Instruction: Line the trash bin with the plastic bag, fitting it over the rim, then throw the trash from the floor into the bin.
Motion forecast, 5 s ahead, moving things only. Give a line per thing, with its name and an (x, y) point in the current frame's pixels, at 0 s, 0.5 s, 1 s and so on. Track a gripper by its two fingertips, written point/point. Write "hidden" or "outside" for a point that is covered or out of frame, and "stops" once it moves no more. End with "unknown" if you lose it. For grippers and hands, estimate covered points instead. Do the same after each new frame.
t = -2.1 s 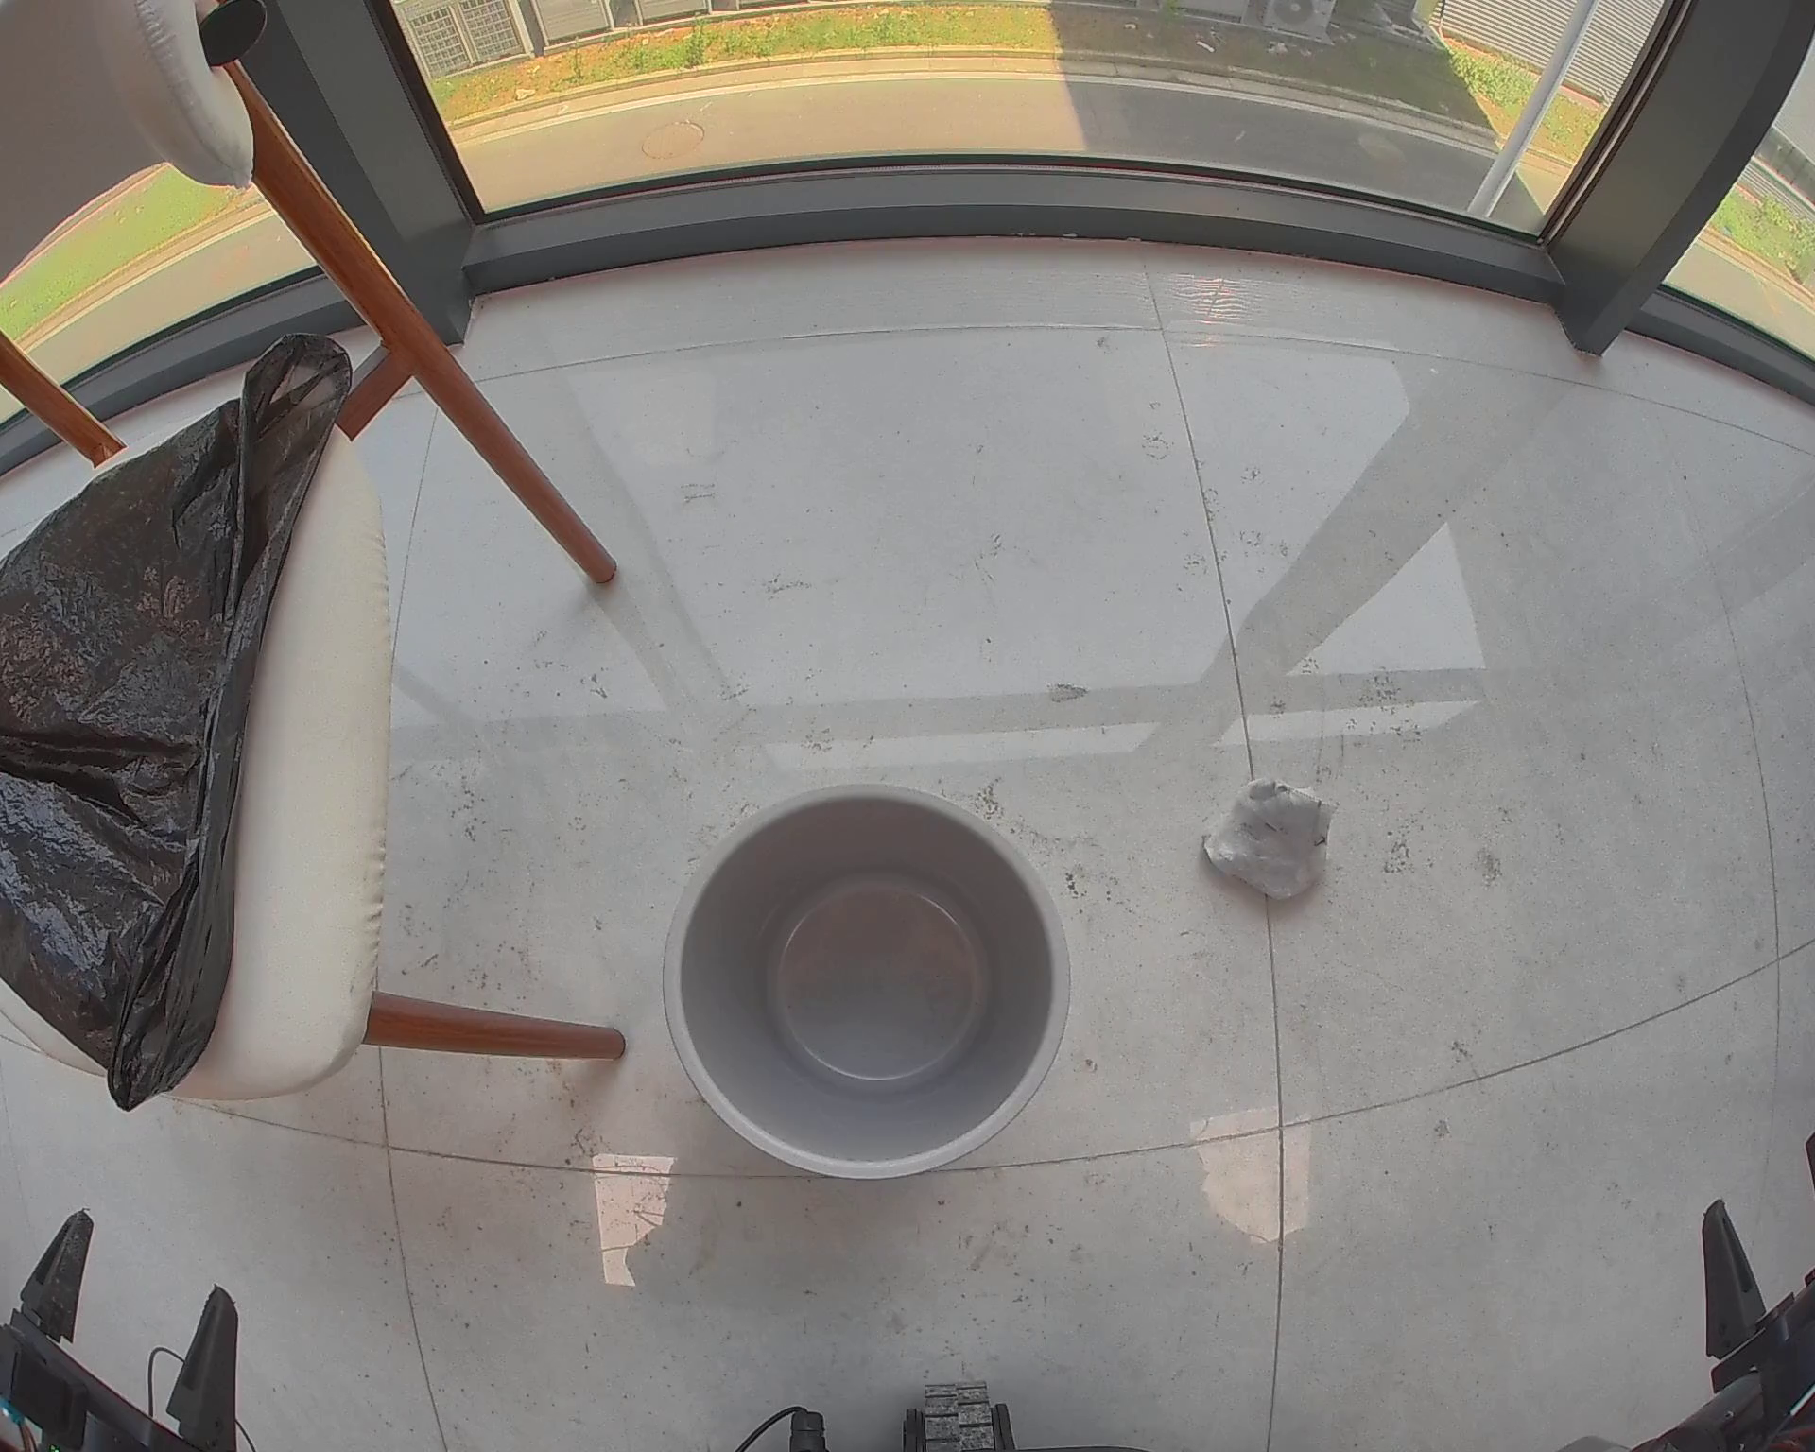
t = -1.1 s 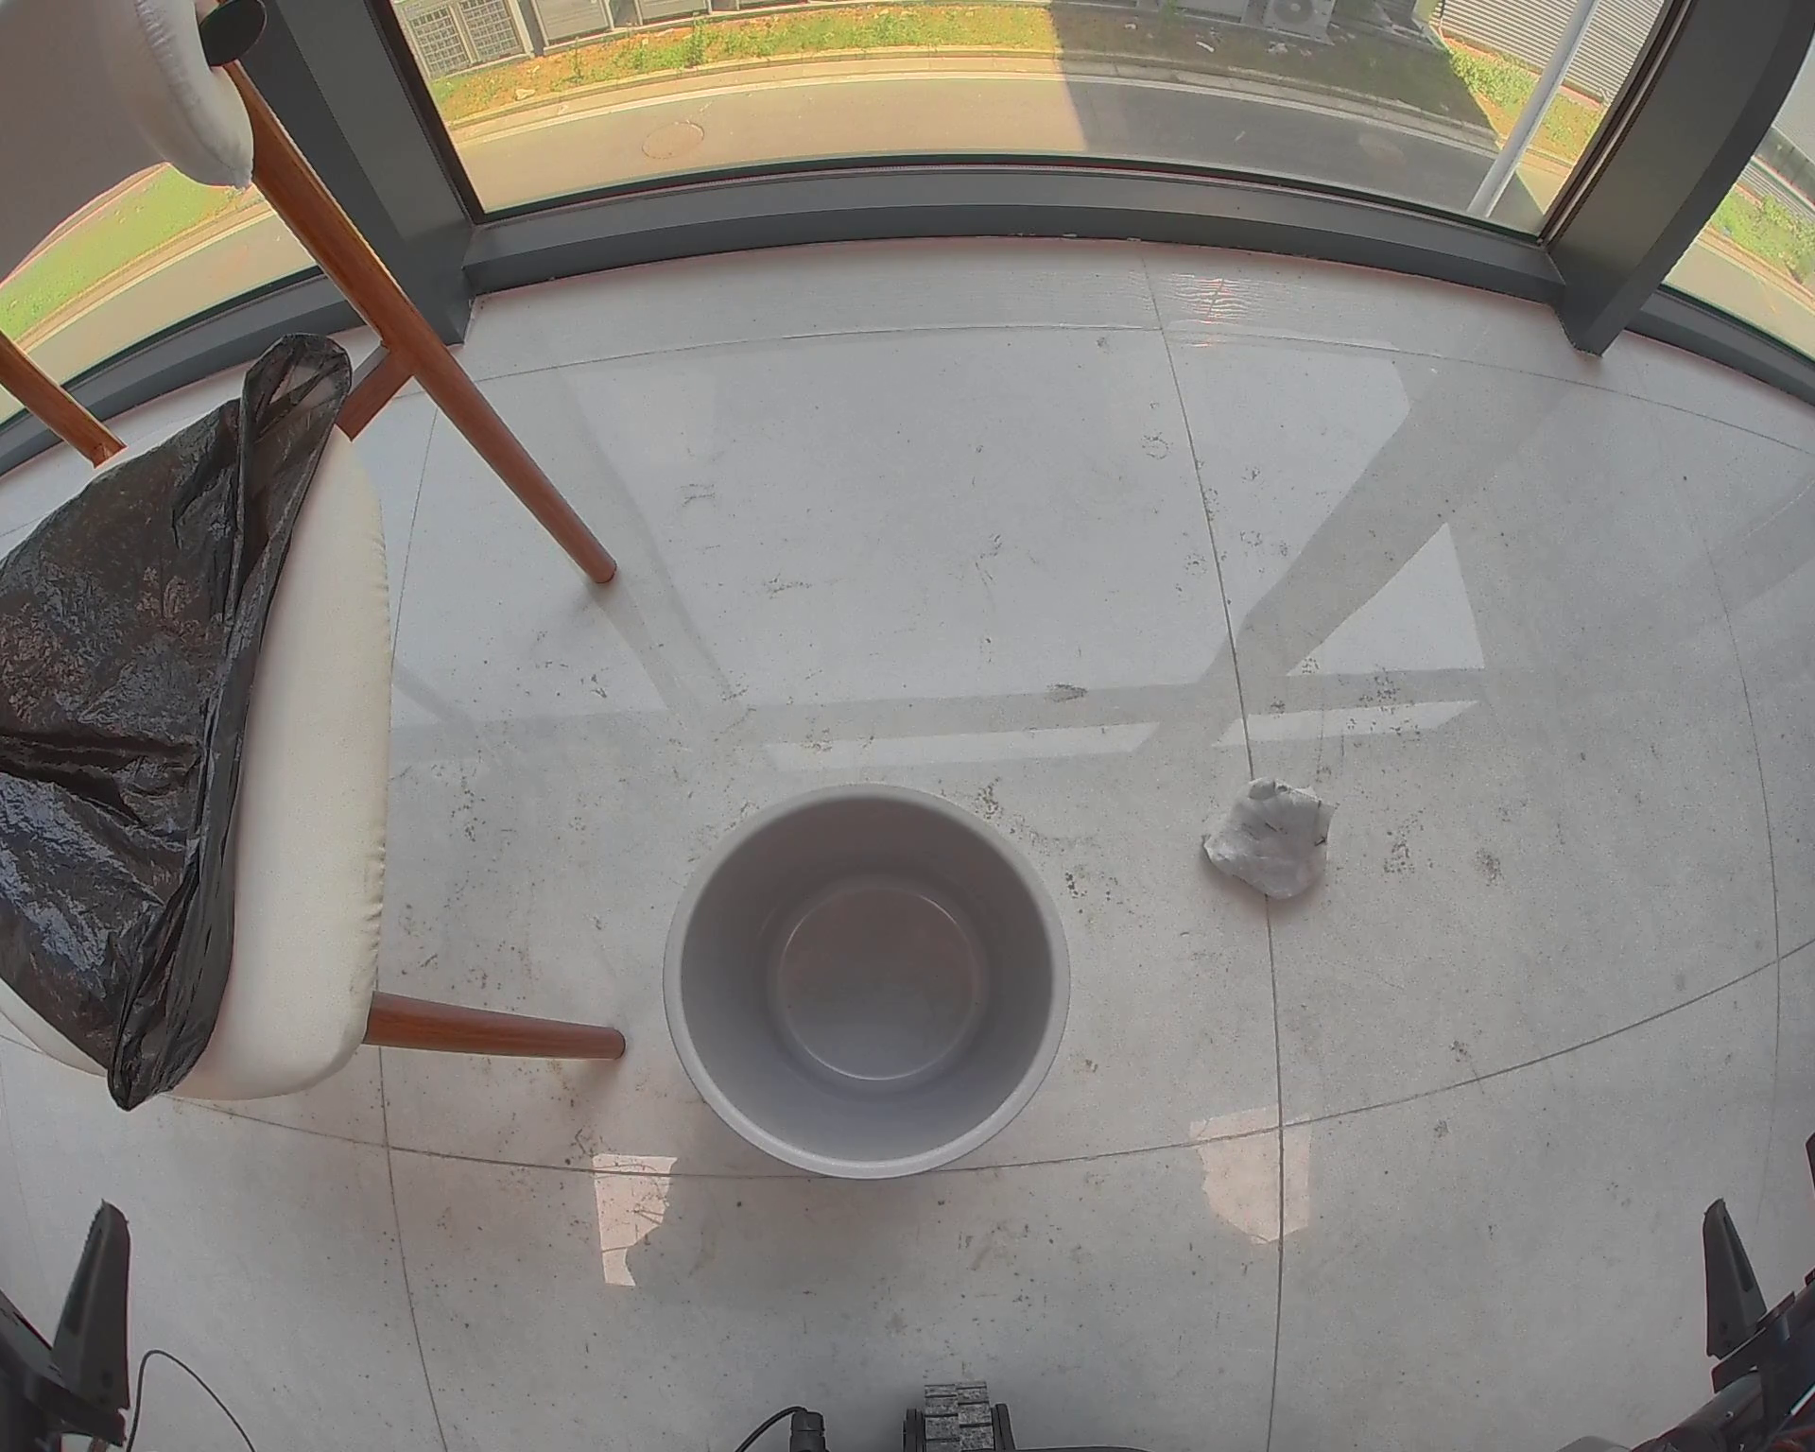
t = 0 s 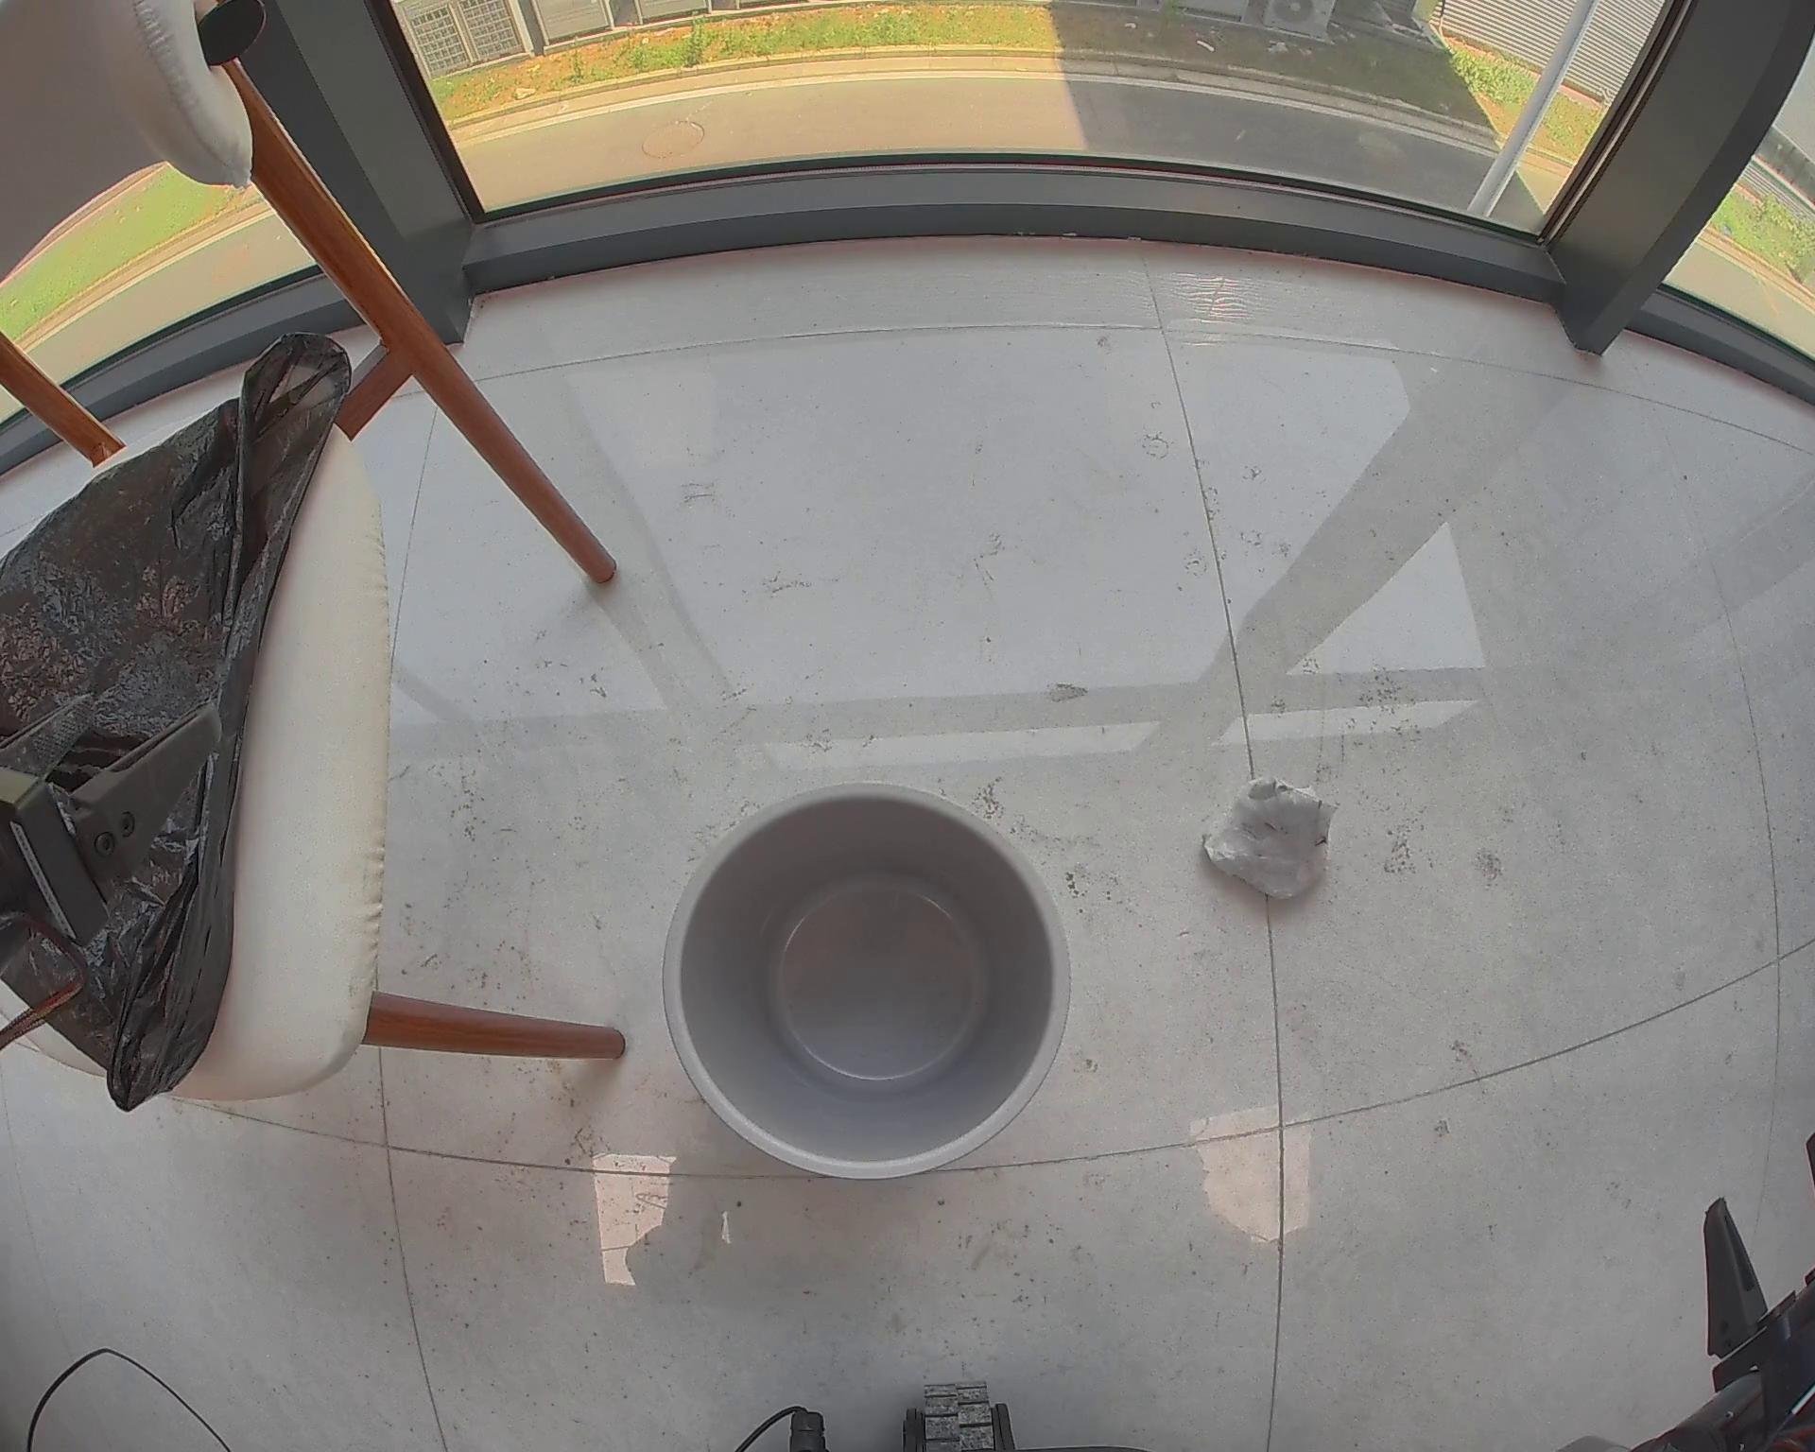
black plastic bag: (136, 709) (136, 709) (136, 709) (136, 709) (144, 719) (149, 717) (202, 750) (331, 812) (627, 900) (1035, 1007) (1097, 1049)
robot's left gripper: (85, 709)/(204, 713) (112, 702)/(235, 698) (157, 672)/(284, 659) (190, 695)/(314, 687) (248, 709)/(254, 708) (253, 693)/(259, 691) (302, 661)/(305, 654) (421, 634)/(419, 622) (791, 1010)/(792, 1009) (1298, 1161)/(1313, 1168) (1178, 1265)/(1186, 1275)

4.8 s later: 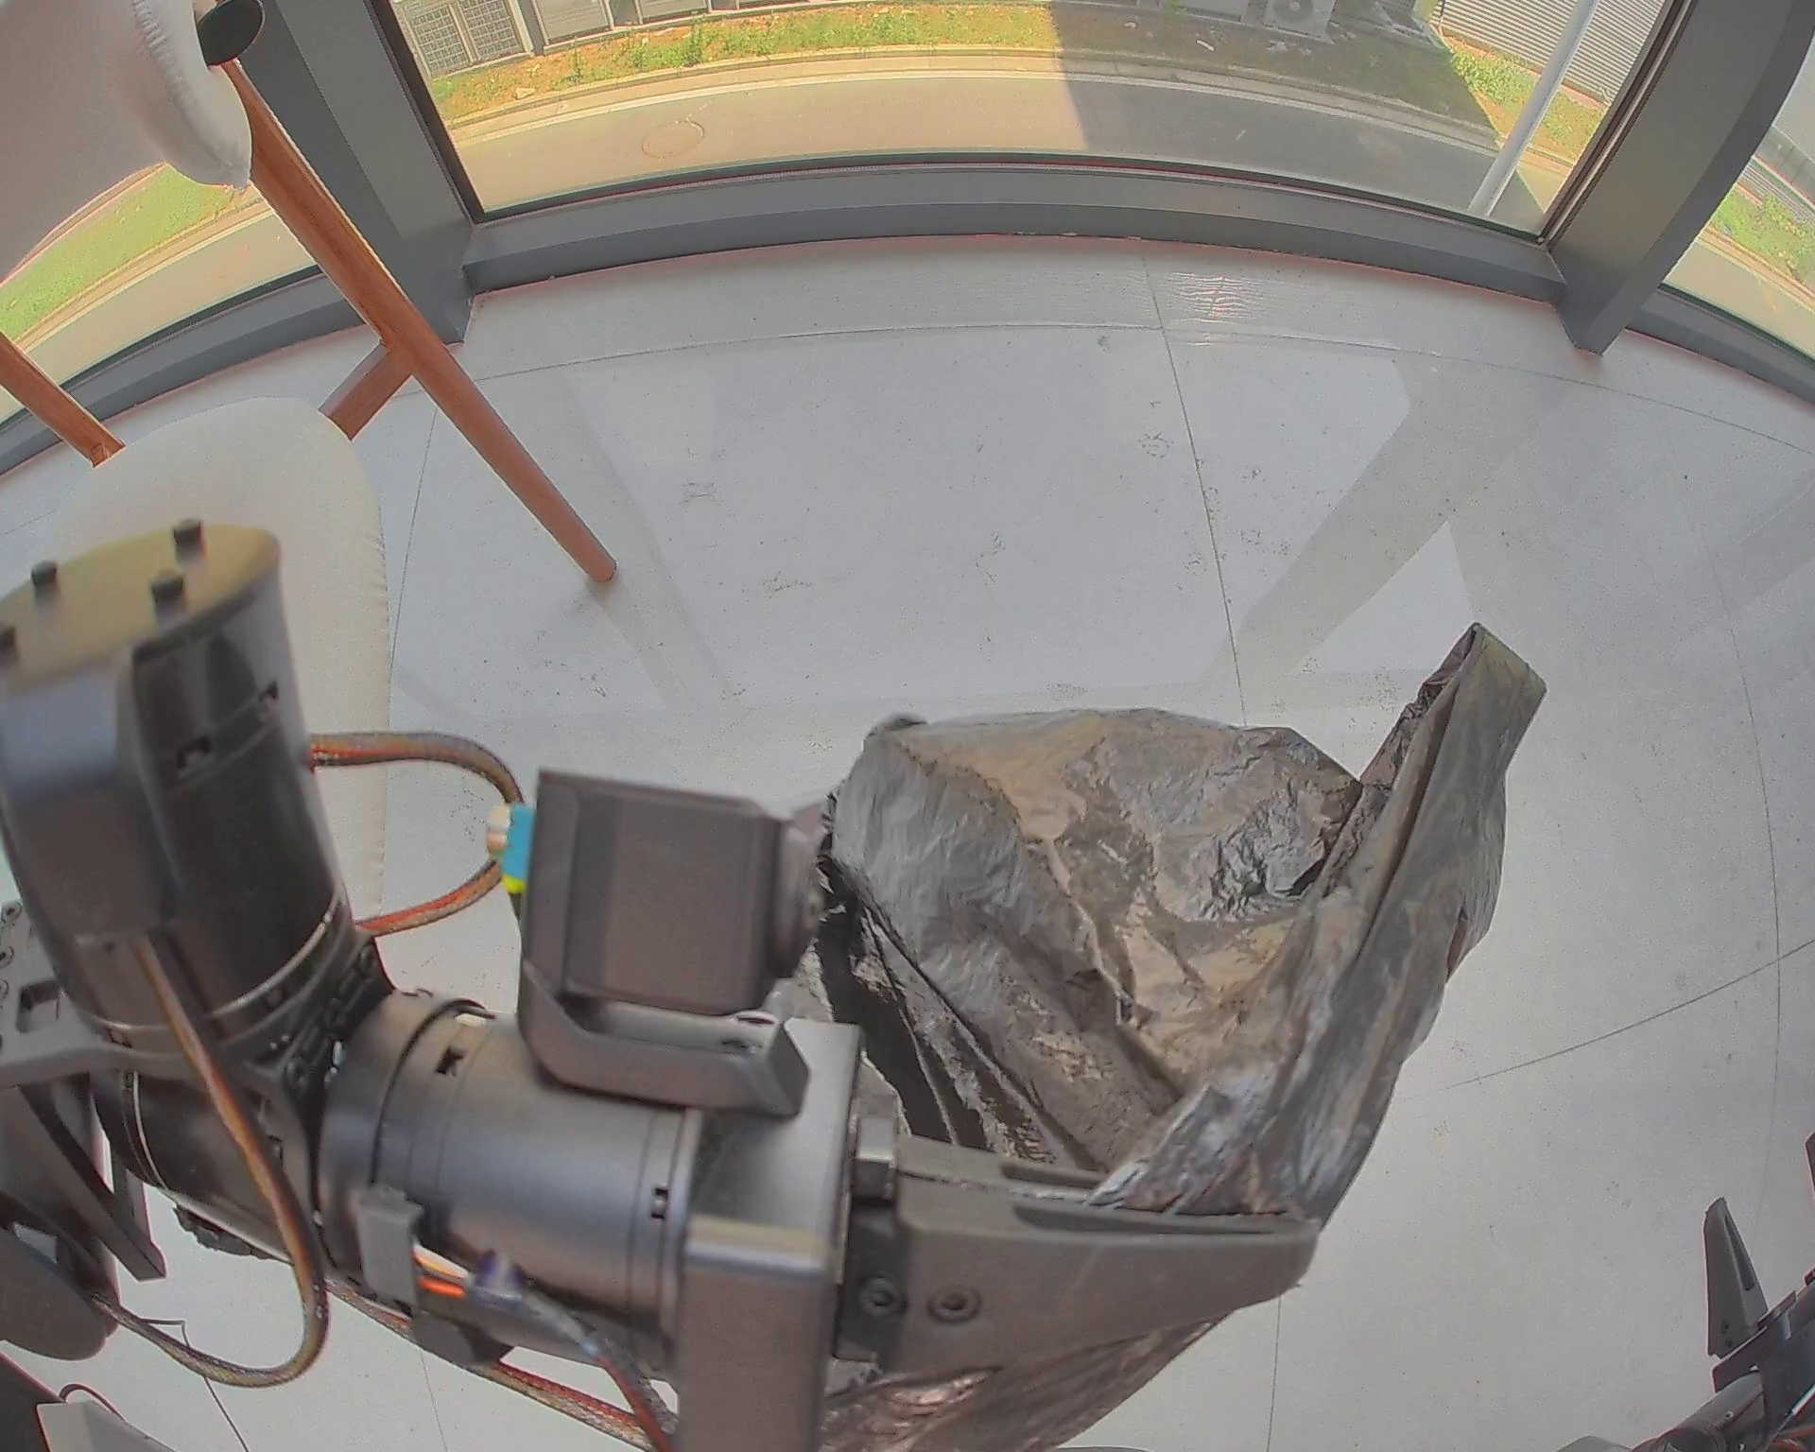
black plastic bag: (1149, 1021) (1021, 1092) (980, 1040) (938, 989) (901, 933) (923, 928) (946, 953) (959, 965) (949, 959) (926, 959) (922, 936)
robot's left gripper: (1299, 1221)/(1310, 1231) (1094, 1231)/(1101, 1241) (1107, 1046)/(1115, 1055) (1047, 989)/(1056, 994) (954, 1003)/(962, 1010) (900, 1003)/(906, 1012) (913, 1037)/(919, 1047) (907, 1044)/(914, 1053) (891, 1037)/(897, 1047) (856, 1005)/(863, 1014) (857, 1006)/(863, 1015)
robot's right gripper: (1716, 1209)/(1809, 1148) (1716, 1209)/(1809, 1148) (1715, 1209)/(1810, 1147) (1781, 1101)/outside (1501, 982)/(1559, 988) (1079, 918)/(1225, 956) (1008, 874)/(1157, 891) (1016, 824)/(1163, 846) (1033, 847)/(1179, 865) (1041, 875)/(1187, 890) (1040, 790)/(1181, 817)

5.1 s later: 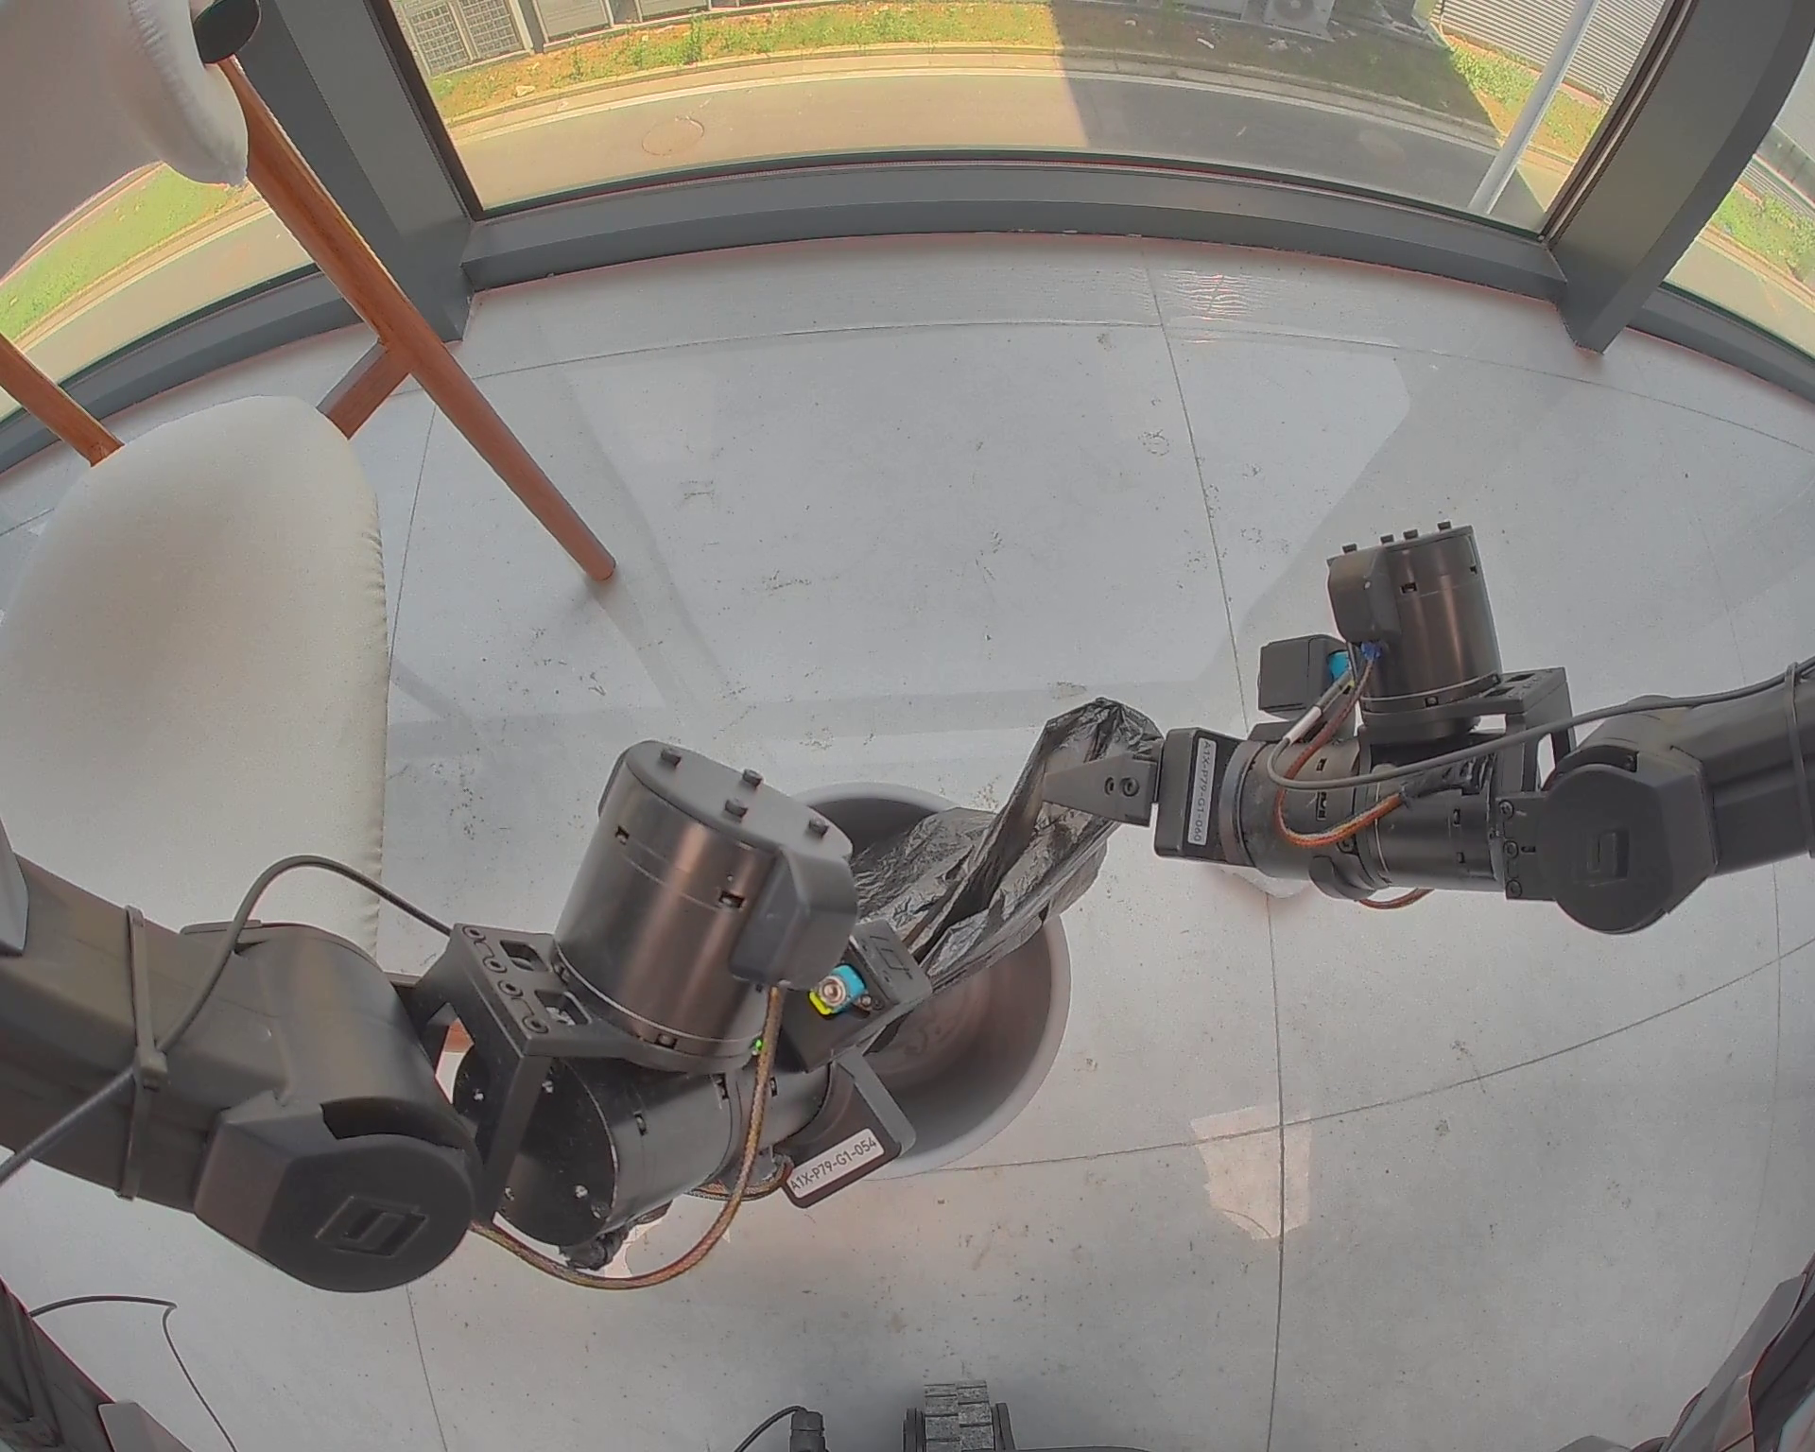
black plastic bag: (922, 930) (925, 936) (925, 941) (936, 962) (959, 998) (956, 1000) (944, 1007) (933, 1014) (930, 1011) (937, 1006) (942, 997)
robot's left gripper: (857, 1005)/(863, 1015) (856, 1003)/(862, 1012) (855, 1002)/(862, 1011) (882, 1029)/(889, 1038) (866, 1004)/(1026, 1127) (900, 1016)/(1068, 1131) (875, 951)/(1040, 1048) (837, 1001)/(997, 1103) (818, 966)/(974, 1072) (859, 982)/(1004, 1082) (928, 1017)/(935, 1022)
robot's right gripper: (1051, 798)/(1190, 825) (1023, 873)/(1165, 888) (981, 936)/(1073, 948) (1011, 948)/(1018, 949) (1050, 936)/(1056, 936) stops

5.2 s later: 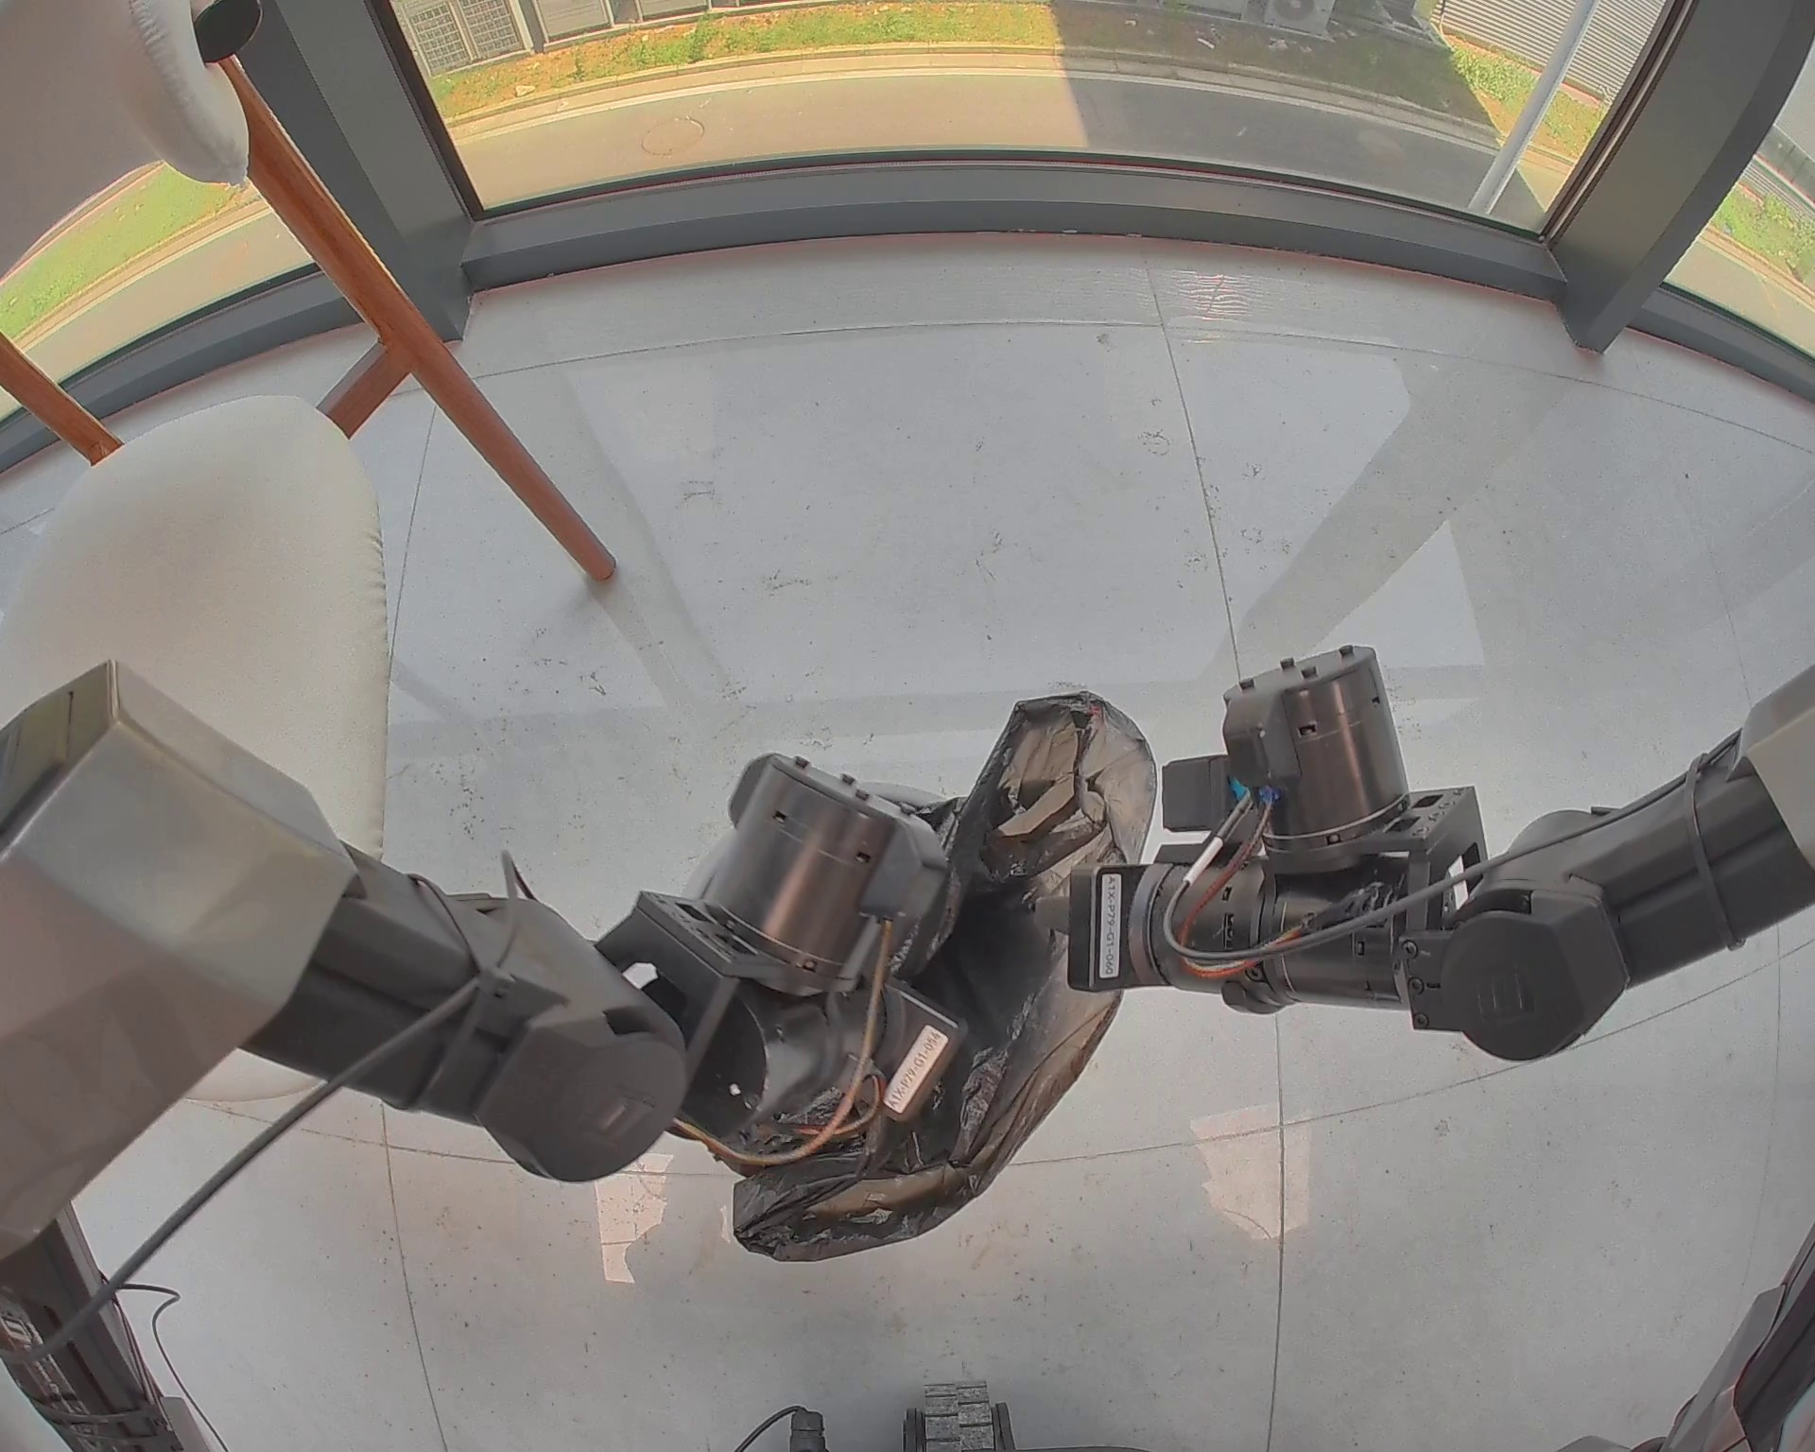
black plastic bag: (942, 993) (925, 970) (896, 947) (880, 949) (865, 948) (863, 953) (864, 960) stops
robot's left gripper: (887, 987)/(893, 991) (765, 876)/(773, 879) (664, 779)/(671, 782) (633, 793)/(640, 795) (625, 815)/(633, 817) (623, 806)/(631, 808) (517, 829)/(661, 898) (582, 923)/(730, 1003) (634, 993)/(675, 1017) (621, 1028)/(628, 1033) (540, 964)/(674, 1046)
robot's right gripper: (1043, 920)/(1050, 920) (1080, 948)/(1085, 947) (1079, 938)/(1085, 937) (1082, 920)/(1088, 919) (1026, 928)/(1148, 901) (1114, 868)/(1233, 851) (1163, 857)/(1277, 845) (1169, 854)/(1283, 843) (1159, 852)/(1274, 840) (1153, 854)/(1268, 841) (1176, 841)/(1289, 831)

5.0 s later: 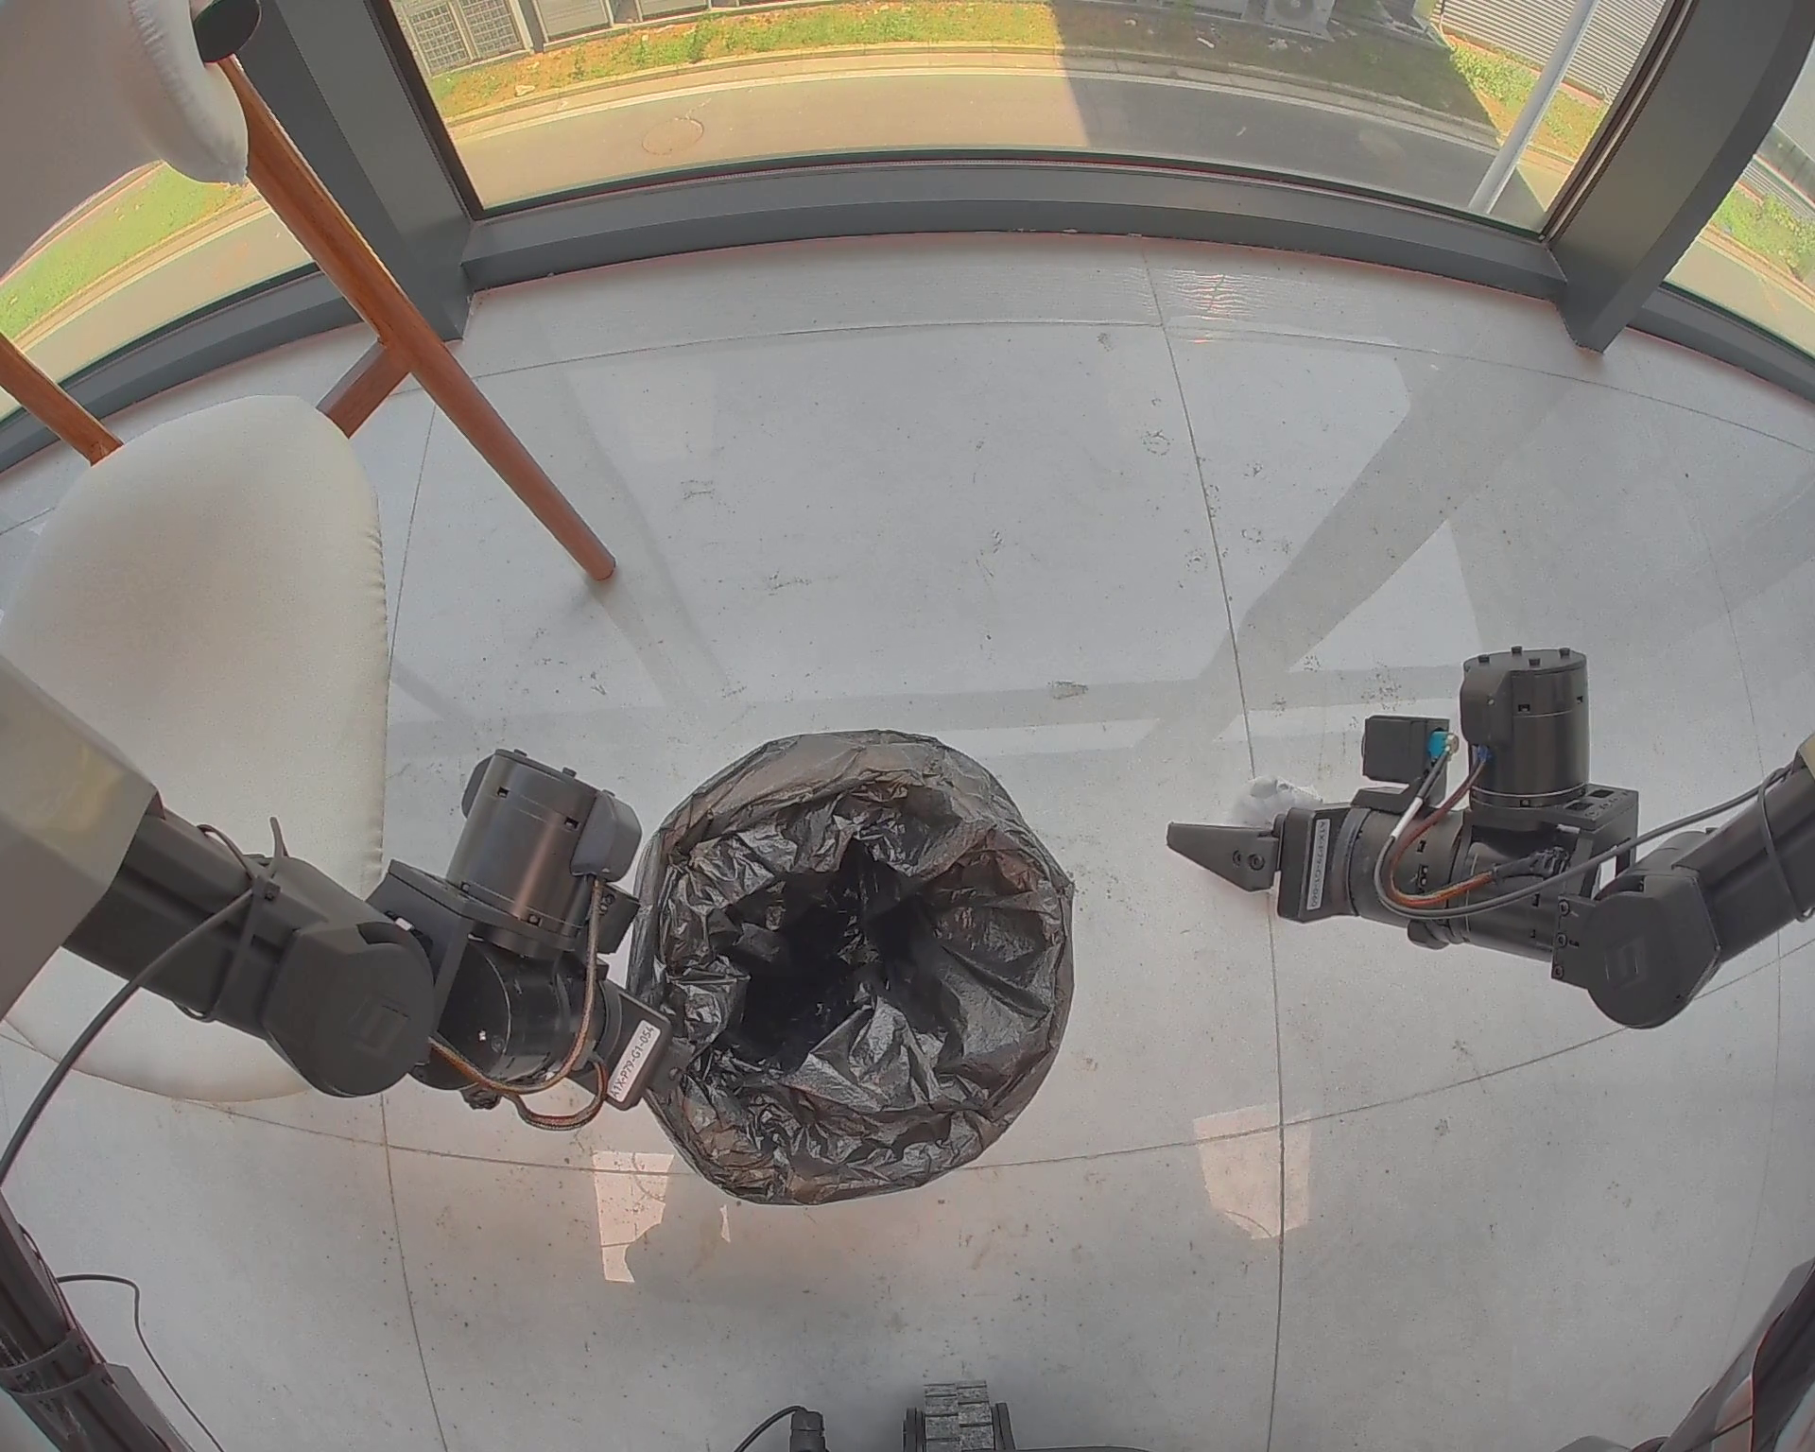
crumpled white trash: (1268, 839) (1268, 839) (1268, 839) (1265, 839) (1260, 824) (1221, 792) (1059, 848) (904, 937) (877, 965) stops
robot's left gripper: (540, 964)/(674, 1046) (520, 951)/(666, 1038) (564, 886)/(714, 975) (563, 862)/(716, 951) (560, 861)/(713, 949) (545, 852)/(702, 943) (537, 828)/(697, 923) (515, 738)/(682, 831) (377, 672)/(541, 728) (101, 729)/(232, 737) (28, 1013)/(144, 1032)
robot's right gripper: (1176, 841)/(1289, 831) (1330, 774)/(1423, 782) (1329, 809)/(1417, 799) (1275, 835)/(1355, 808) (1275, 832)/(1280, 829) (1283, 720)/(1289, 720) (1070, 860)/(1076, 857) (895, 917)/(939, 892) (1044, 777)/(1154, 761) (1540, 696)/(1614, 724) (1718, 987)/(1782, 949)

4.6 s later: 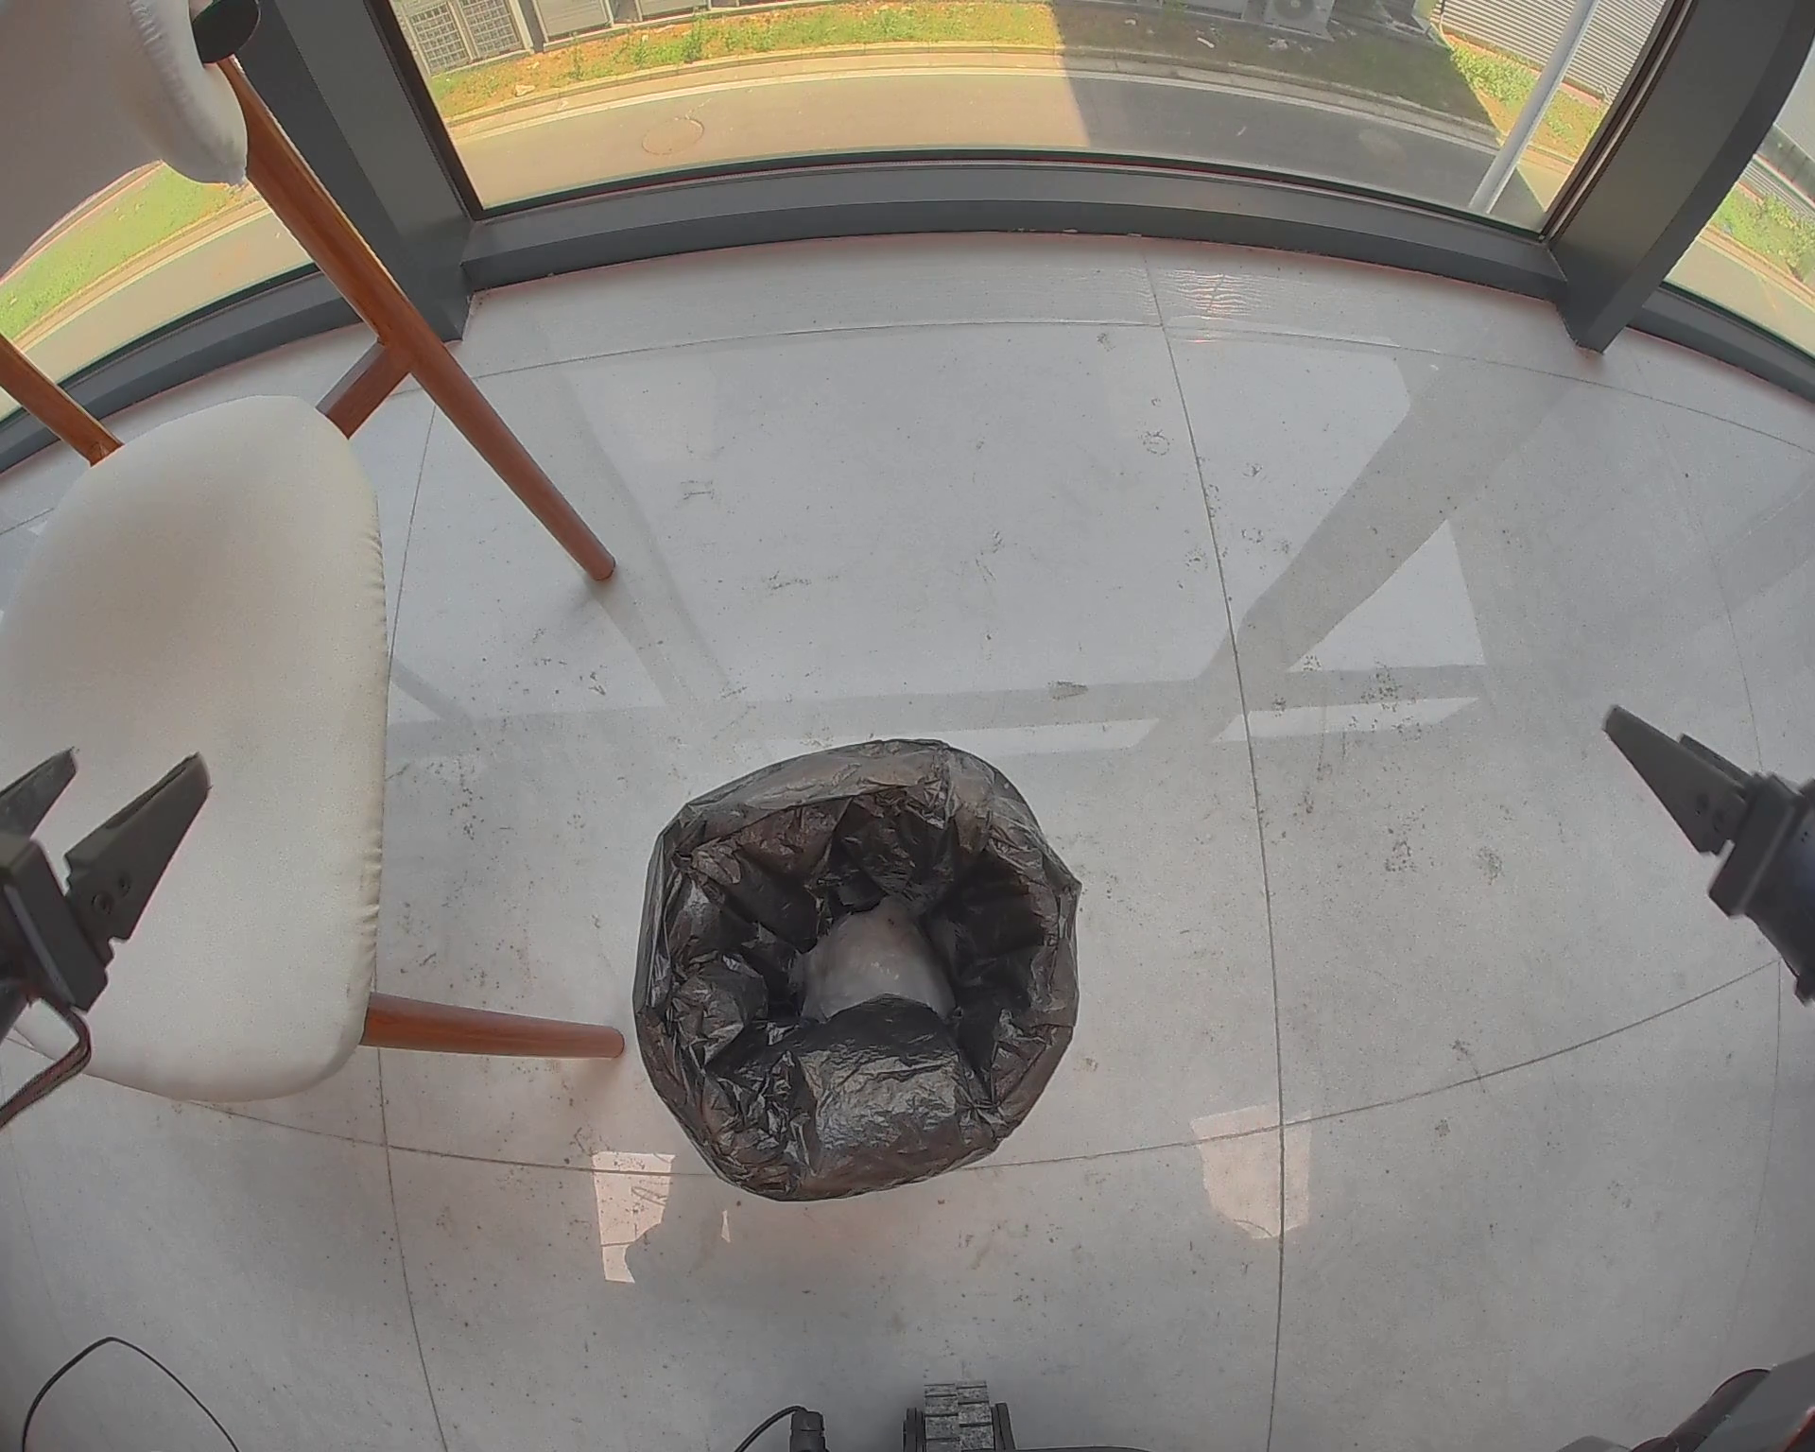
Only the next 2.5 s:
robot's left gripper: (65, 771)/(191, 771) (38, 1078)/(154, 1101) (82, 1226)/(207, 1284) (132, 1247)/(271, 1348) (91, 1227)/(223, 1294) (91, 1227)/(223, 1294)
robot's right gripper: (1612, 730)/(1678, 755) (1709, 1059)/(1778, 1008) (1717, 1199)/(1806, 1148) stops

